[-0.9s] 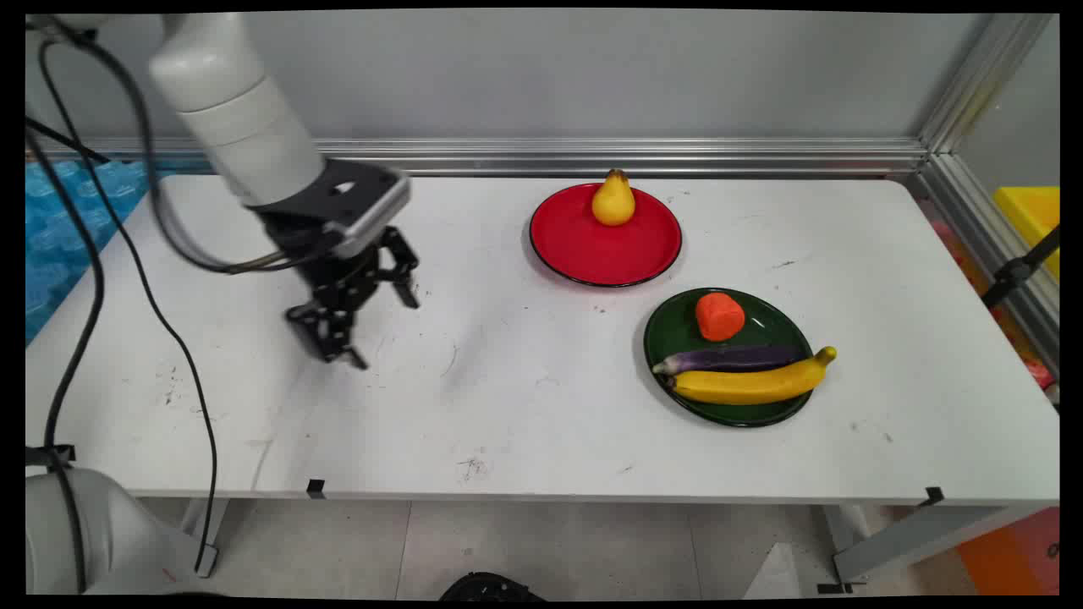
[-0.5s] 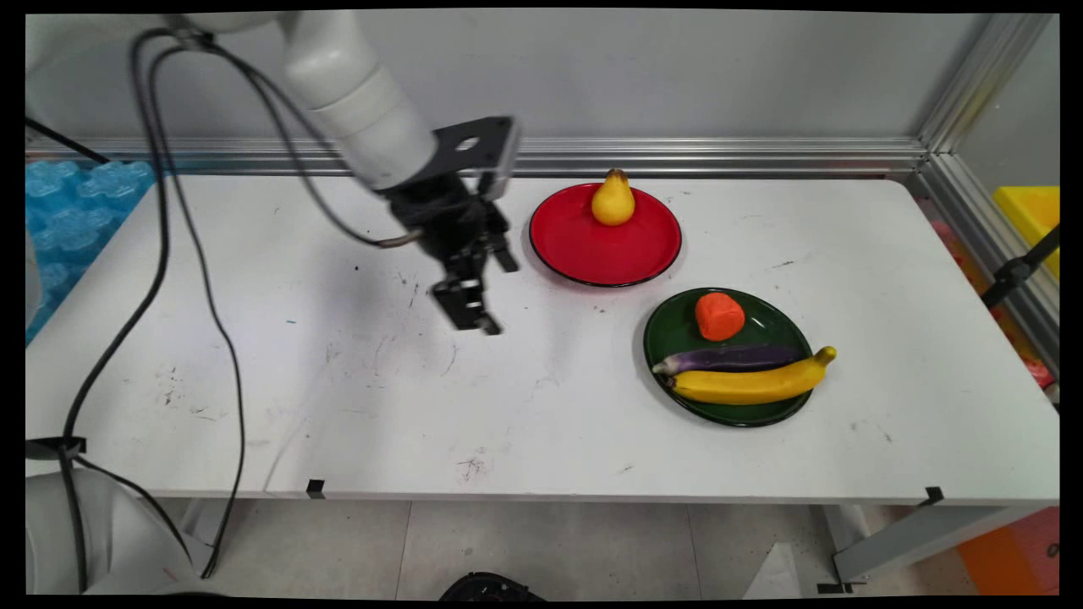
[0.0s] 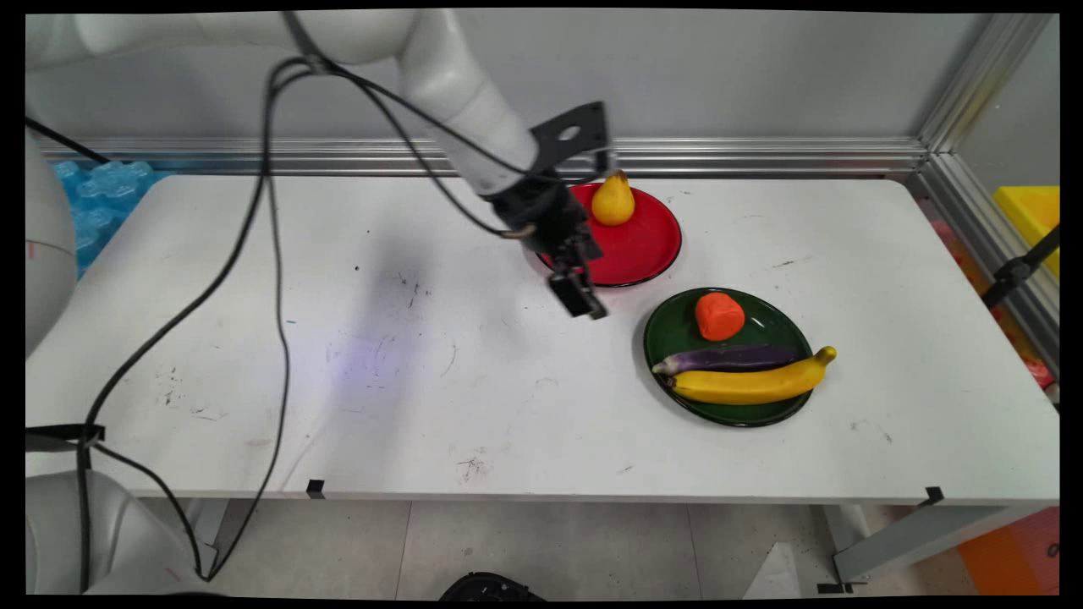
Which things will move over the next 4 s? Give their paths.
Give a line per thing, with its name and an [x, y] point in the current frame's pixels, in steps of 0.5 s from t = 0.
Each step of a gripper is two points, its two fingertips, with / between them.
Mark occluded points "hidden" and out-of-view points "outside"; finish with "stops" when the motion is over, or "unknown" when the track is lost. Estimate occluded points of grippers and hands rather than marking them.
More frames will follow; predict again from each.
orange toy fruit: [719, 316] [719, 316] [719, 316] [719, 316] [721, 313] [722, 300] [694, 287] [614, 293] [575, 324]
robot gripper: [601, 315]/[597, 255] [677, 311]/[662, 257] [697, 317]/[684, 271] [713, 323]/[702, 287] [724, 323]/[714, 294] [723, 309]/[713, 282] [693, 295]/[686, 268] [614, 303]/[611, 275] [575, 333]/[575, 304]

